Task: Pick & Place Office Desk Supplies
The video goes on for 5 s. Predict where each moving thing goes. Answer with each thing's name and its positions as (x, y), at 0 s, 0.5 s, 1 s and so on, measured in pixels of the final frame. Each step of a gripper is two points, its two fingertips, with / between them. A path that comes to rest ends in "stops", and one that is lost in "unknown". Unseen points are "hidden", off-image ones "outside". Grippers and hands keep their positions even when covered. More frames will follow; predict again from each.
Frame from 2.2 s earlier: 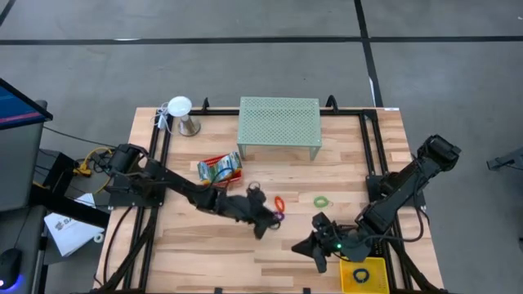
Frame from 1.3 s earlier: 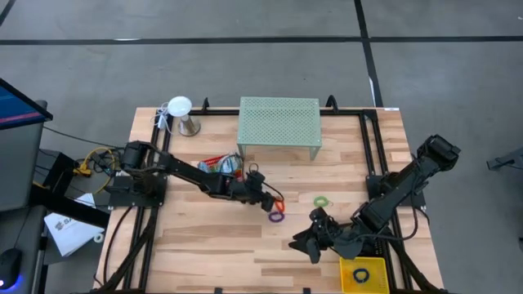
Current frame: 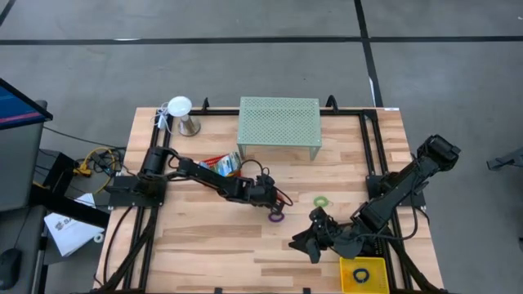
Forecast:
orange hair tie: (279, 203) (285, 203) (287, 193) (289, 198) (292, 207) (289, 211) (279, 216) (266, 225) stops
robot's left gripper: (274, 200)/(274, 200) (282, 199)/(282, 199) (284, 189)/(284, 189) (287, 192)/(287, 192) (289, 200)/(289, 200) (290, 201)/(290, 201) (290, 200)/(290, 200) (290, 200)/(290, 200) (284, 212)/(284, 212) (251, 237)/(251, 241) (258, 228)/(259, 245)
robot's right gripper: (289, 245)/(293, 239) (287, 235)/(291, 231) (297, 228)/(299, 223) (301, 222)/(304, 218) (296, 214)/(301, 210) (293, 210)/(298, 206) (285, 209)/(289, 204) (287, 213)/(287, 213) (291, 221)/(291, 221) (297, 225)/(297, 225) (297, 228)/(298, 225)

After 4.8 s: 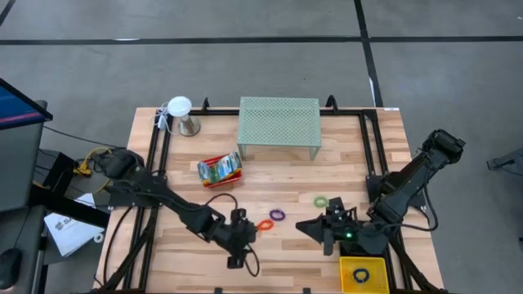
orange hair tie: (266, 225) (266, 225) (268, 223) (278, 228) (289, 223) stops
robot's left gripper: (254, 234)/(254, 250) (262, 222)/(265, 237) (263, 220)/(265, 226) (272, 226)/(272, 226) (288, 222)/(288, 222) (290, 219)/(290, 219) (290, 219)/(290, 219) (290, 219)/(290, 219) (290, 219)/(290, 219) stops

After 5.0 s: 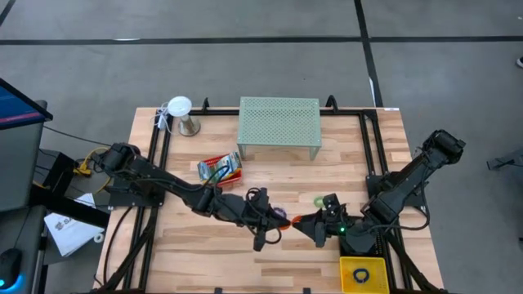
orange hair tie: (290, 222) (290, 223) (289, 223) (288, 223) (289, 223) (296, 228) (307, 243) (338, 264) (362, 270) hidden (360, 269)
robot's left gripper: (290, 223)/(290, 223) (290, 223)/(290, 223) (290, 222)/(290, 222) (290, 222)/(290, 222) (290, 222)/(290, 222) (285, 231)/(285, 234) (258, 225)/(258, 234) (247, 223)/(248, 233) (245, 231)/(246, 238) stops
robot's right gripper: (293, 224)/(297, 219) (293, 224)/(296, 219) (294, 223)/(295, 221) (294, 221)/(294, 221) (297, 223)/(297, 223) (301, 225)/(301, 225) (312, 240)/(312, 240) (342, 267)/(342, 267) (368, 270)/(368, 270) (368, 271)/(368, 271) (365, 274)/(371, 270)

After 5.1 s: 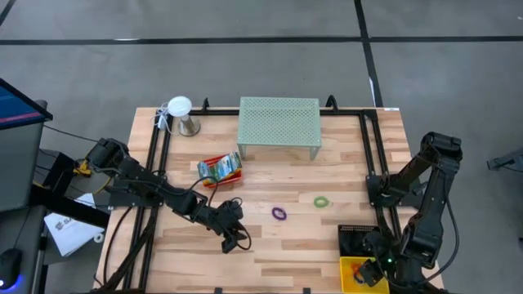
purple hair tie: (279, 213) (279, 213) (279, 213) (279, 213) (279, 213) (279, 212) (283, 211) (296, 209) stops
robot's left gripper: (245, 231)/(246, 238) (254, 237)/(254, 245) (279, 200)/(279, 215) (275, 204)/(276, 218) (275, 202)/(277, 212) (273, 204)/(276, 212) (276, 208)/(276, 208) (293, 210)/(293, 210) stops
robot's right gripper: (364, 274)/(370, 270) (354, 270)/(361, 265) (347, 269)/(353, 265) (344, 267)/(350, 262) (343, 265)/(349, 261) (343, 264)/(349, 260) (338, 259)/(344, 256) (314, 230)/(319, 228) (297, 216)/(301, 214) stops

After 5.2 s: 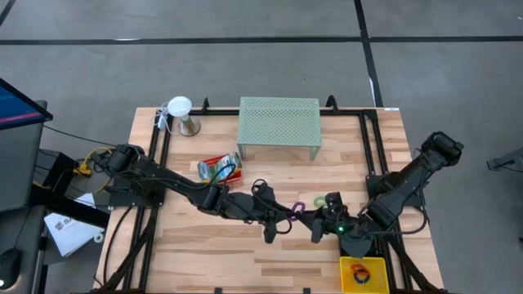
purple hair tie: (296, 212) (301, 222) (318, 241) (336, 260) (359, 274) (361, 275) (356, 277) stops
robot's left gripper: (294, 213)/(294, 214) (288, 230)/(288, 232) (281, 237)/(281, 245) (240, 223)/(241, 232) (231, 224)/(234, 232) (234, 228)/(236, 235) (234, 228)/(236, 235) (235, 228)/(237, 236) (237, 231)/(240, 239) (240, 229)/(244, 236) (243, 229)/(246, 236)
robot's right gripper: (295, 213)/(296, 212) (297, 217)/(297, 216) (298, 219)/(298, 219) (329, 256)/(329, 256) (368, 276)/(368, 276) (366, 276)/(367, 276) (362, 278)/(368, 273) (303, 228)/(309, 225) (292, 202)/(298, 195) (318, 197)/(323, 189) (319, 201)/(325, 194)

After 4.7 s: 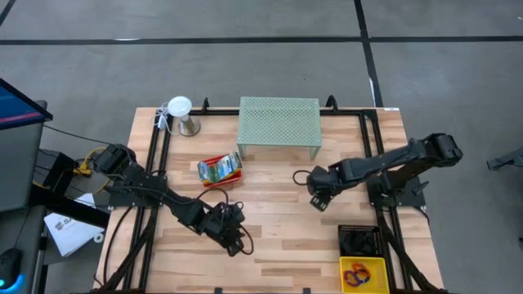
green hair tie: hidden hidden hidden hidden (310, 238) (334, 267) hidden hidden hidden (357, 276) (357, 275)
robot's left gripper: (241, 228)/(244, 235) (243, 228)/(247, 235) (245, 228)/(248, 234) (246, 228)/(249, 235) (246, 228)/(249, 235) (246, 228)/(249, 235) (247, 229)/(250, 236) (247, 228)/(251, 235) (247, 228)/(251, 235) (238, 231)/(239, 239) (251, 159)/(251, 168)
robot's right gripper: (319, 196)/(326, 188) (320, 201)/(327, 194) (323, 200)/(327, 196) (306, 202)/(306, 202) (304, 244)/(304, 244) (356, 269)/(356, 269) (365, 270)/(365, 270) (365, 272)/(368, 270) (356, 269)/(361, 266) (293, 238)/(296, 234) (286, 192)/(286, 186)

